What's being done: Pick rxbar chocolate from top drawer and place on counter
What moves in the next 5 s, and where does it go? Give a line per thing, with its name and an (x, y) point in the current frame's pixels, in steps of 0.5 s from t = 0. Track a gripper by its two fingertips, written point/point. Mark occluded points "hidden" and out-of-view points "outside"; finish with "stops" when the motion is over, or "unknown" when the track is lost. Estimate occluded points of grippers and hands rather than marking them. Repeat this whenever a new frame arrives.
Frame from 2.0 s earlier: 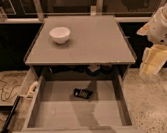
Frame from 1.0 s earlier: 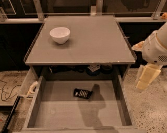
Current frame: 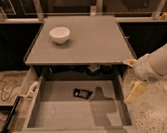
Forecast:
robot gripper with yellow fingers: (123, 62)/(126, 102) (119, 64)/(119, 101) (115, 65)/(112, 100) (109, 69)/(105, 101) (104, 71)/(100, 102) (97, 75)/(94, 105) (92, 78)/(89, 106) (89, 80)/(86, 108) (89, 81)/(87, 108) (90, 82)/(87, 109) (89, 83)/(84, 110)

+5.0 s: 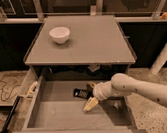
black rxbar chocolate bar: (83, 94) (83, 94) (83, 94) (83, 94) (82, 98) (84, 99) (87, 97) (95, 92) (106, 82) (104, 76) (100, 66)
robot gripper with yellow fingers: (89, 83)/(84, 110) (87, 84)/(83, 110) (85, 86)/(82, 108) (84, 88)/(81, 106) (83, 93)/(82, 103) (85, 94)/(84, 103) (88, 92)/(87, 102) (96, 86)/(95, 97) (106, 76)/(105, 87) (105, 70)/(103, 82) (100, 60)/(99, 72)

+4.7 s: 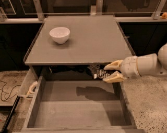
black rxbar chocolate bar: (103, 74) (98, 62) (92, 51) (86, 41) (86, 37) (88, 36) (90, 38) (90, 42) (91, 44) (92, 45) (94, 48)
robot gripper with yellow fingers: (104, 69)/(103, 80) (99, 56)/(98, 68) (93, 44)/(93, 56) (88, 34)/(88, 46) (88, 32)/(87, 42) (90, 31)/(88, 40) (92, 34)/(89, 42) (93, 38)/(90, 46) (94, 40)/(91, 48) (95, 39)/(91, 48) (96, 37)/(91, 48)

